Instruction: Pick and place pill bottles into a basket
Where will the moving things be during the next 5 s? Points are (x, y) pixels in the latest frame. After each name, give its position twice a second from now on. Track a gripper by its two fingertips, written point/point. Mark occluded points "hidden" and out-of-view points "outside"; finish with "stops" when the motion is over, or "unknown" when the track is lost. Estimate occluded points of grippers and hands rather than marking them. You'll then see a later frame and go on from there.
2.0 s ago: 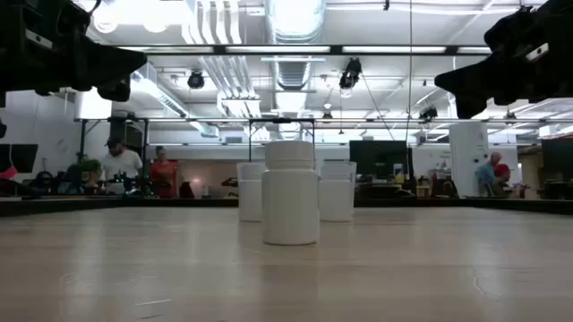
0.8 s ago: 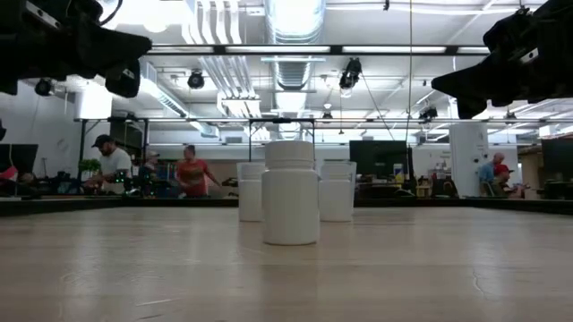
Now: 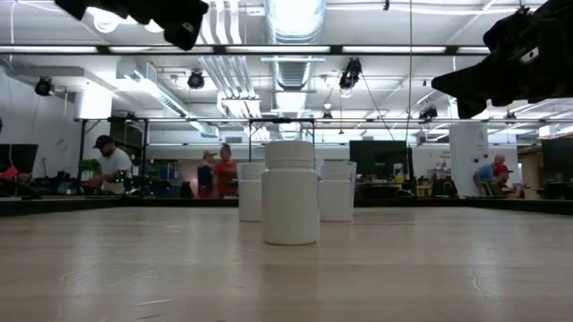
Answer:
robot's left gripper: (209, 5)/outside outside outside outside outside outside (282, 1)/outside (305, 44)/(280, 18) (305, 70)/(273, 46) (304, 111)/(266, 100) (309, 130)/(269, 124)
robot's right gripper: (432, 85)/(432, 85) (432, 86)/(432, 86) (432, 86)/(432, 86) (432, 86)/(432, 86) (432, 86)/(432, 86) (432, 86)/(432, 86) (433, 96)/(433, 96) (434, 97)/(434, 97) (435, 102)/(435, 102) stops

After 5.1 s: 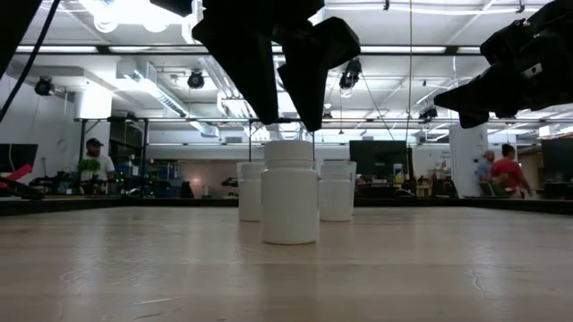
white pill bottle: (290, 192) (290, 192) (290, 192) (290, 192) (290, 192) (290, 192) (291, 192) (293, 192) (300, 178) (323, 98) (315, 8)
robot's left gripper: (315, 127)/(275, 121) (312, 146)/(268, 144) (324, 145)/(282, 147) (316, 169)/(273, 174) (316, 169)/(273, 175) (317, 169)/(276, 175) (309, 187)/(267, 196) (315, 186)/(274, 195) (314, 185)/(286, 191) (345, 79)/(320, 70) outside

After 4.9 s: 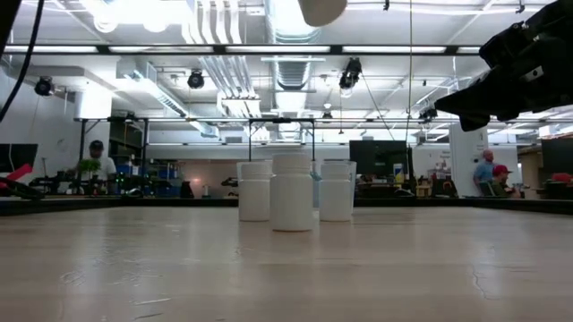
white pill bottle: (319, 2) (300, 33) (282, 89) (273, 136) (272, 163) hidden hidden hidden hidden hidden hidden
robot's left gripper: outside (308, 40)/(301, 36) (286, 98)/(280, 97) (282, 138)/(276, 139) (278, 167)/(272, 168) (278, 176)/(272, 177) (277, 183)/(271, 185) (277, 189)/(271, 191) stops

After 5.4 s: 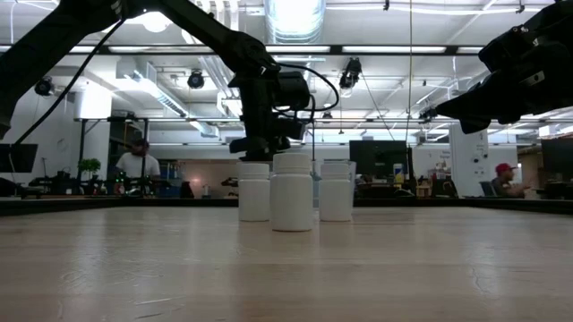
robot's left gripper: (272, 189)/(266, 193) (270, 189)/(263, 194) (273, 186)/(265, 190) (276, 174)/(269, 178) (278, 154)/(271, 157) (286, 96)/(278, 95) (287, 70)/(275, 65) (287, 59)/(265, 49) (288, 81)/(264, 73) (300, 118)/(274, 109) (301, 123)/(274, 114)

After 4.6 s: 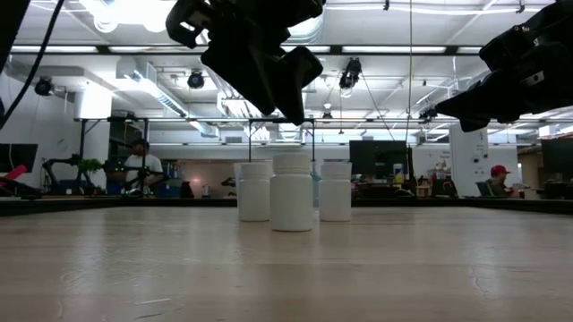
robot's left gripper: (301, 121)/(274, 112) (302, 121)/(277, 113) (321, 112)/(302, 106) (347, 75)/(334, 68) (371, 65)/(365, 56) (352, 97)/(338, 88) (330, 98)/(313, 86) (308, 122)/(288, 111) (305, 141)/(285, 132) (308, 150)/(289, 144) (308, 158)/(290, 155)

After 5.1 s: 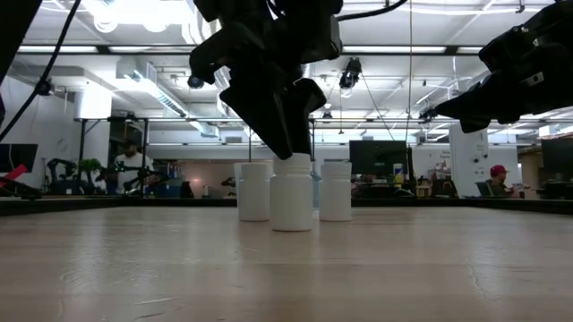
white pill bottle: (292, 192) (292, 192) (292, 192) (297, 182) (299, 132) (295, 83) (283, 113) (272, 134) (262, 163) hidden hidden
robot's left gripper: (309, 162)/(290, 159) (311, 169)/(292, 167) (308, 179)/(290, 178) (308, 176)/(295, 175) (313, 104)/(298, 91) (303, 76)/(294, 72) (288, 107)/(284, 106) (277, 129)/(274, 127) (269, 162)/(265, 161) (267, 176)/(263, 176) (266, 180)/(262, 181)
robot's right gripper: (436, 112)/(436, 112) (437, 112)/(437, 112) (437, 113)/(437, 113) (437, 113)/(437, 113) (438, 117)/(438, 117) (439, 122)/(439, 122) (440, 126)/(440, 126) stops

